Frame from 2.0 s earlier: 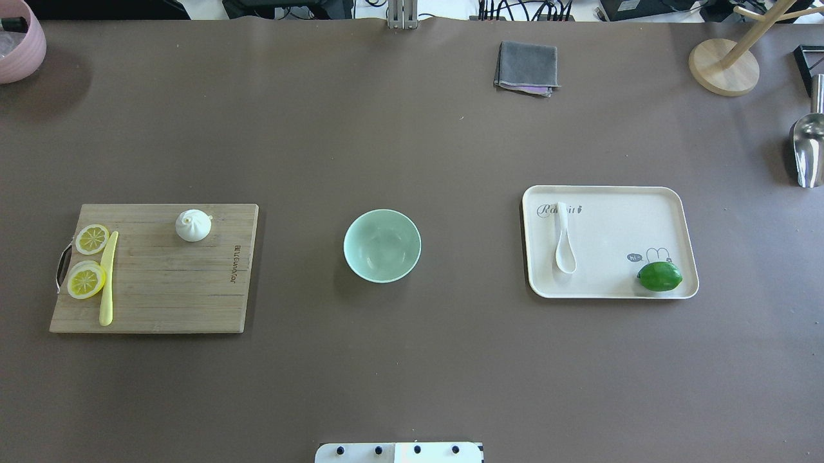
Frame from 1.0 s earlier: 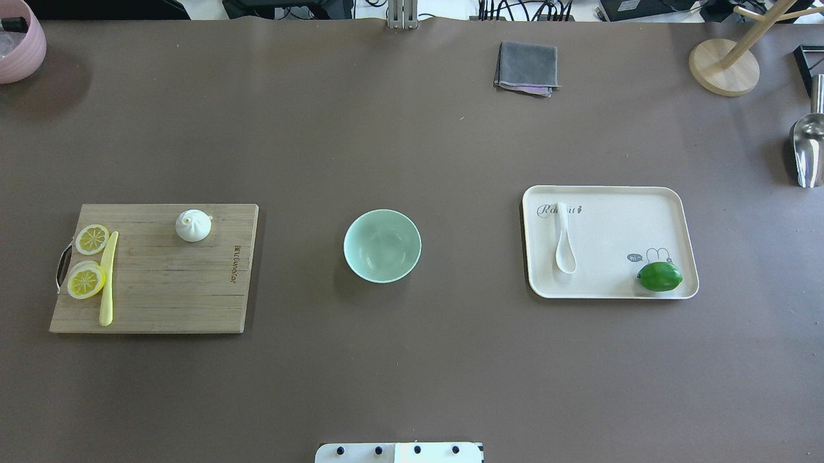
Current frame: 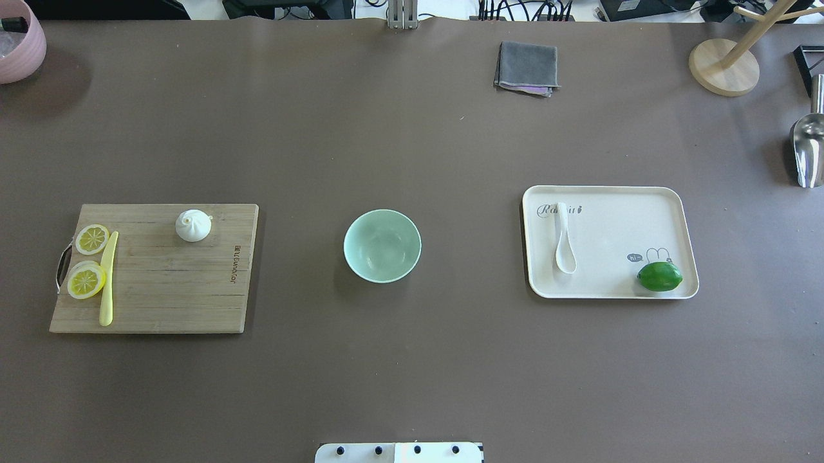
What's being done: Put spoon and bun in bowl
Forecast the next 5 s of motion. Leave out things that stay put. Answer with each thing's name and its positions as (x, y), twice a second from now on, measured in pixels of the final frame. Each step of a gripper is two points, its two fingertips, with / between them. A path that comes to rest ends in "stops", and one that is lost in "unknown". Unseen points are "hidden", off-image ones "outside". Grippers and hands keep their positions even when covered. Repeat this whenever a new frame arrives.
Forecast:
robot's left gripper: outside outside outside outside (2, 99)/(50, 116) (69, 106)/(115, 117) (91, 108)/(135, 118) (116, 125)/(159, 138) (121, 128)/(163, 141) stops
robot's right gripper: outside outside outside outside (799, 151)/outside (715, 169)/(760, 161) (608, 188)/(656, 187) (561, 211)/(608, 210) (551, 223)/(596, 220) (550, 229)/(592, 226) (553, 230)/(584, 228)

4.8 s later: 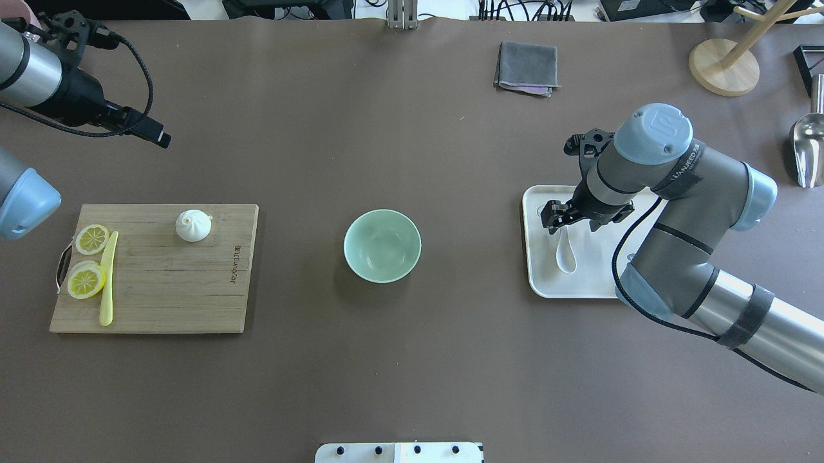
white ceramic spoon: (565, 240) (566, 240) (565, 240) (562, 234) (548, 223) (510, 217) (478, 222) (449, 231) (435, 230) (421, 233) (409, 233)
white steamed bun: (193, 225) (193, 225) (193, 225) (193, 225) (193, 225) (193, 225) (193, 225) (194, 225) (197, 227) (192, 204) (197, 191)
robot's left gripper: (125, 129)/(167, 142) (126, 129)/(167, 142) (126, 129)/(168, 143) (130, 126)/(171, 139) (138, 128)/(180, 143) (167, 167)/(207, 184) (160, 195)/(199, 213) (168, 207)/(205, 225) (189, 221)/(202, 228) (189, 203)/(193, 205) (194, 175)/(199, 177)
robot's right gripper: (550, 229)/(589, 227) (555, 232)/(578, 231) (551, 233)/(569, 232) (553, 232)/(561, 232) (542, 211)/(551, 212) (504, 201)/(512, 203) (465, 207)/(474, 209) (443, 215)/(452, 218) (428, 215)/(437, 217) (418, 216)/(427, 218) (396, 208)/(404, 211)

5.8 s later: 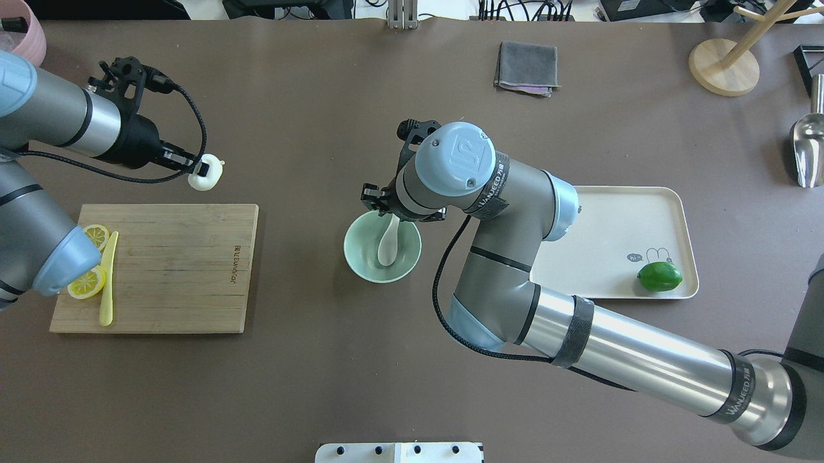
white steamed bun: (205, 172) (225, 171) (309, 199) (362, 239) (364, 239) (365, 239) (367, 243) (370, 249) stops
robot's left gripper: (201, 169)/(205, 170) (227, 161)/(230, 162) (305, 197)/(309, 198) (363, 239)/(367, 239) (375, 242)/(394, 244) (358, 229)/(403, 234) (293, 164)/(342, 171) (135, 89)/(192, 103) outside outside outside
robot's right gripper: (381, 210)/(400, 215) (368, 190)/(417, 203) (430, 160)/(482, 171) (497, 157)/(549, 158) (526, 159)/(577, 157) (563, 171)/(615, 169) (668, 171)/(722, 167) (815, 168)/outside outside outside outside

